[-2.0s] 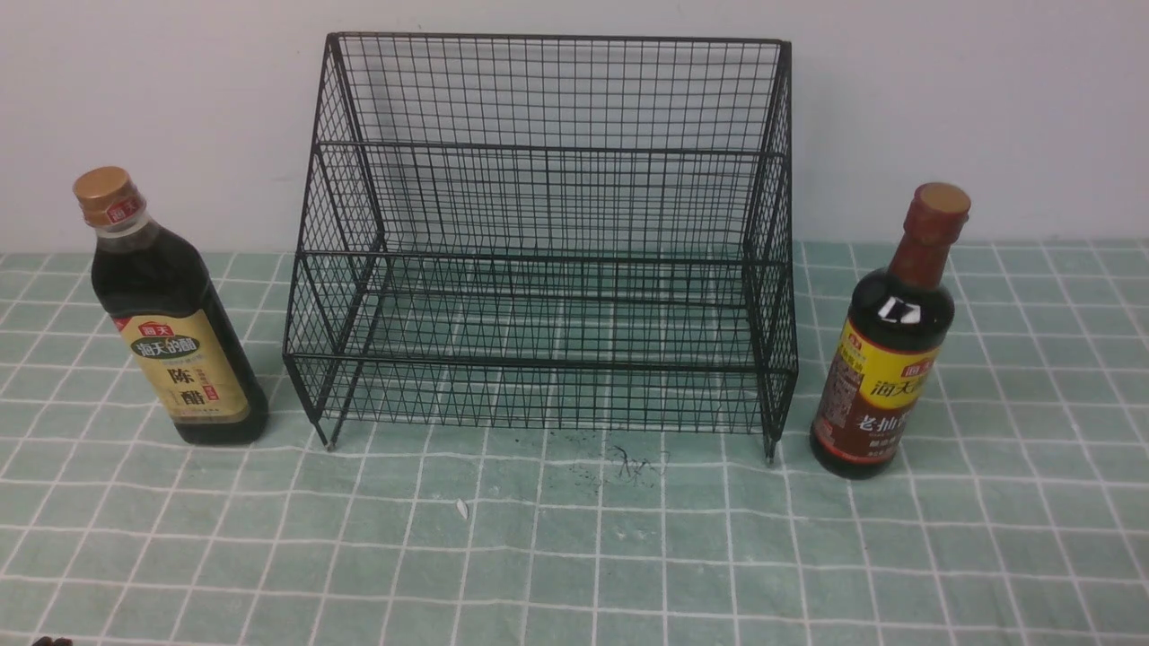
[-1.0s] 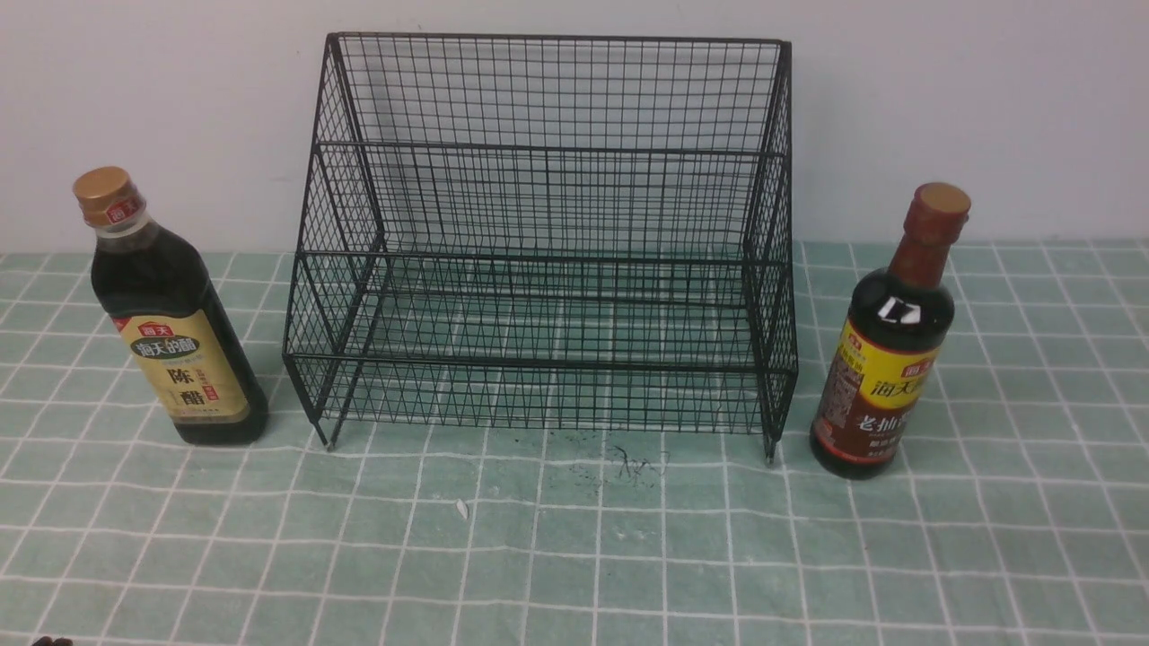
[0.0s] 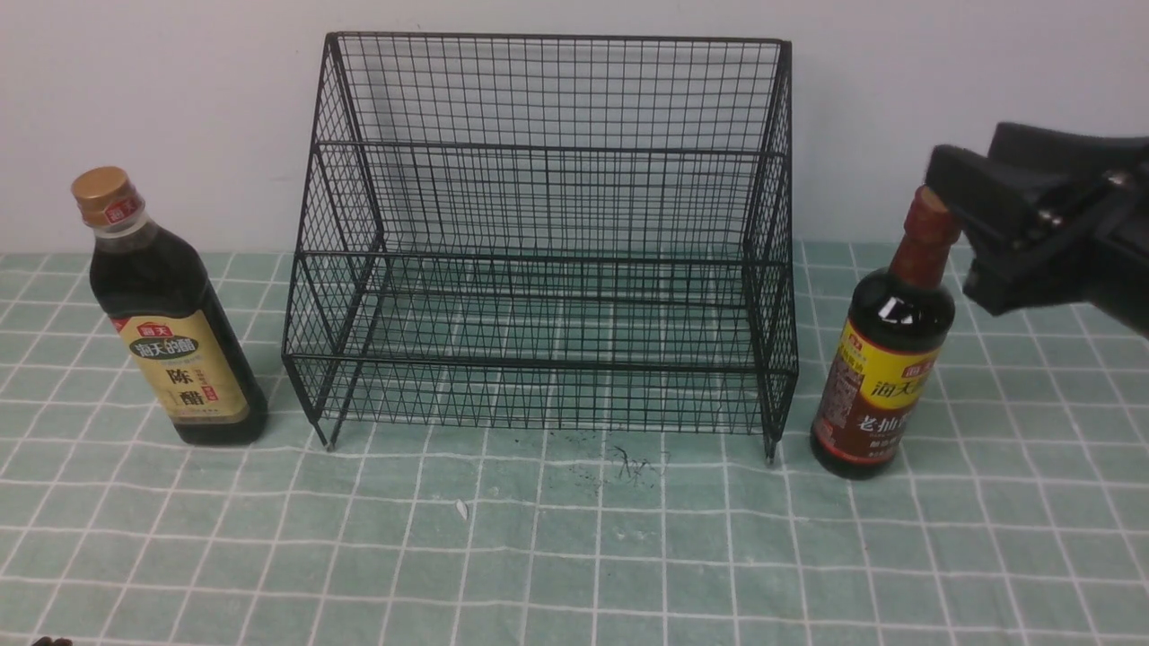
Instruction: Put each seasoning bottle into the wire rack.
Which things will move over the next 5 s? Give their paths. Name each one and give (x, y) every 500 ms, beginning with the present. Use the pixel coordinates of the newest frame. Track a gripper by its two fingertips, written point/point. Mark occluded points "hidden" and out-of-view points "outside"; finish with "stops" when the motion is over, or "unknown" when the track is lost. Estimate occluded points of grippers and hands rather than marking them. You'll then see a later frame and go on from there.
soy sauce bottle with red neck: (889, 339) (890, 339) (871, 260) (822, 63) (729, 81) (691, 168) (687, 215) stops
robot's right gripper: (963, 153)/(1016, 136) (901, 201)/(979, 186) (925, 196)/(967, 182) outside outside (653, 52)/(679, 33) (650, 55)/(693, 35) outside outside outside outside

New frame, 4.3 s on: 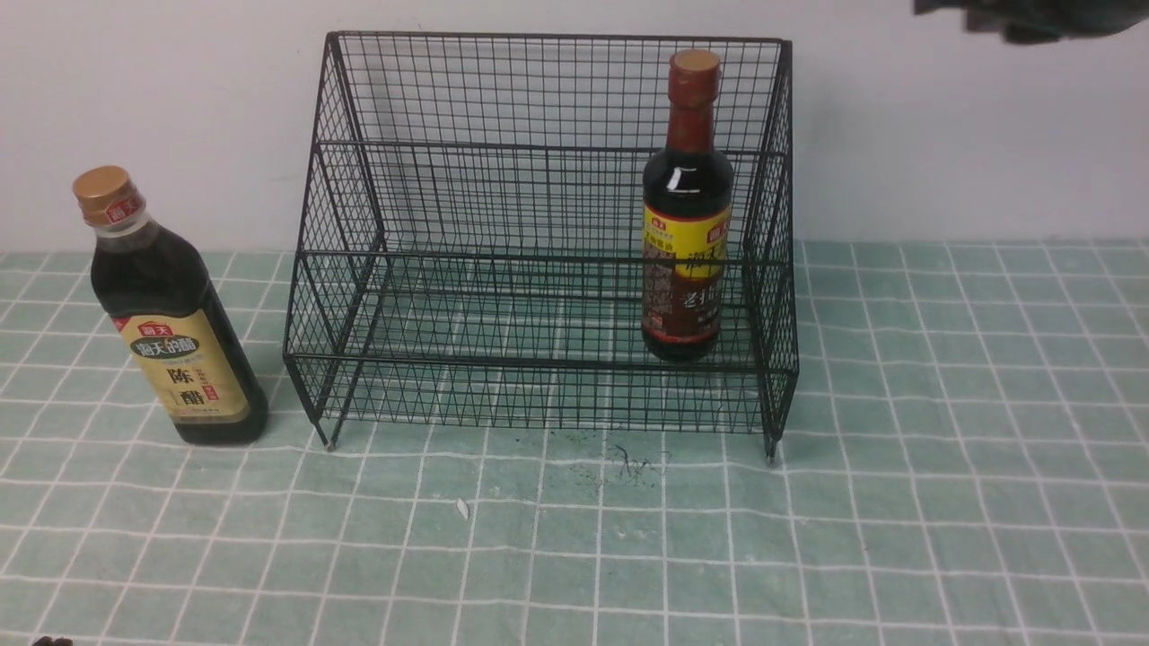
robot's left gripper: (51, 643)/(51, 643) (51, 643)/(51, 643) (51, 643)/(51, 643) (51, 643)/(51, 643) (51, 643)/(51, 643) (51, 643)/(51, 643) (46, 642)/(46, 642) outside outside outside (11, 127)/(99, 115)

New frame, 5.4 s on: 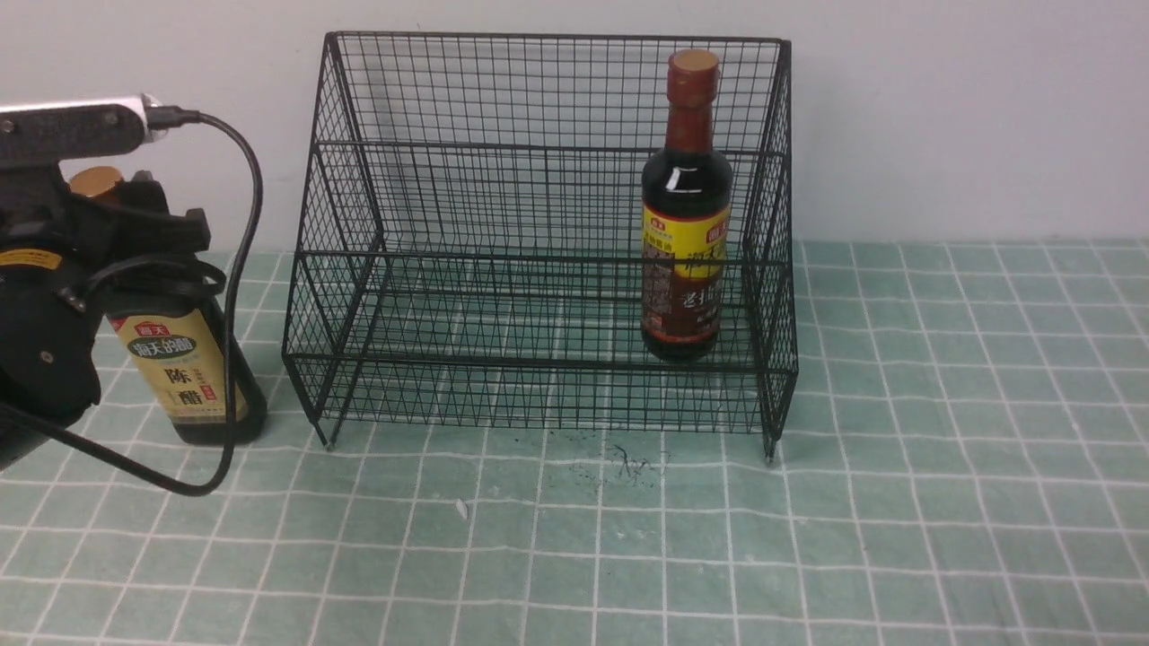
vinegar bottle with beige label: (169, 316) (145, 284) (194, 124) (305, 75) (361, 151) (381, 194) (391, 202) (400, 207) (408, 210) stops
robot's left gripper: (23, 173)/(107, 161) (48, 174)/(102, 165) outside outside outside (293, 37)/(338, 29) outside outside outside outside outside

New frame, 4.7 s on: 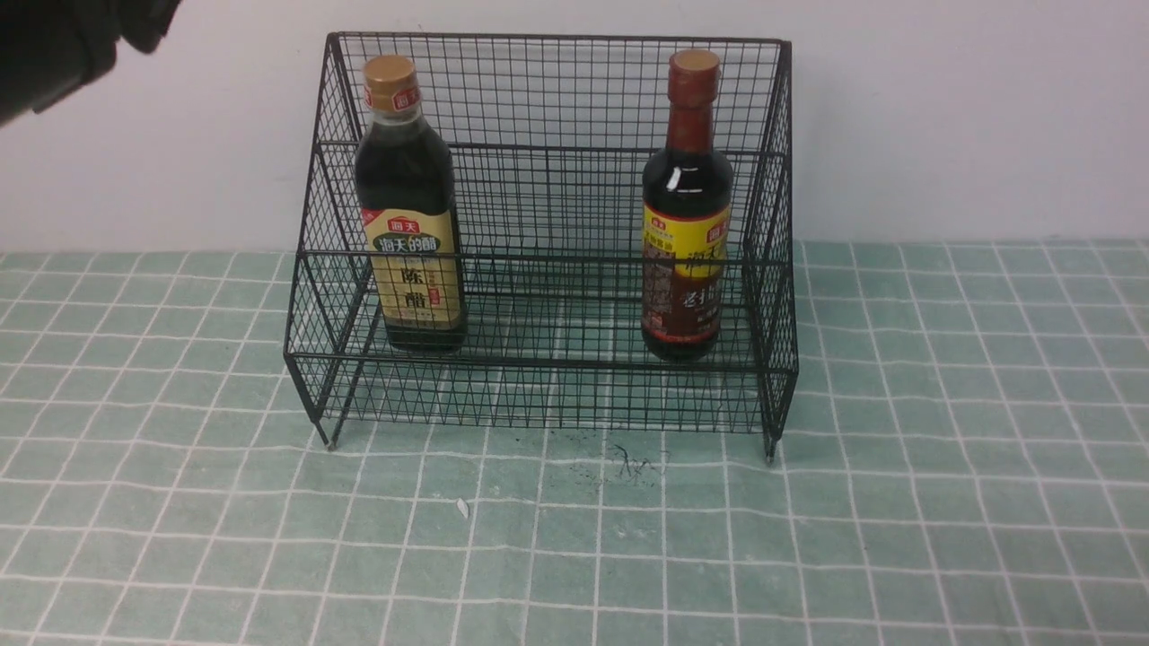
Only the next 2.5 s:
robot's left gripper: outside outside outside outside (69, 640)/(69, 640) (69, 640)/(69, 640)

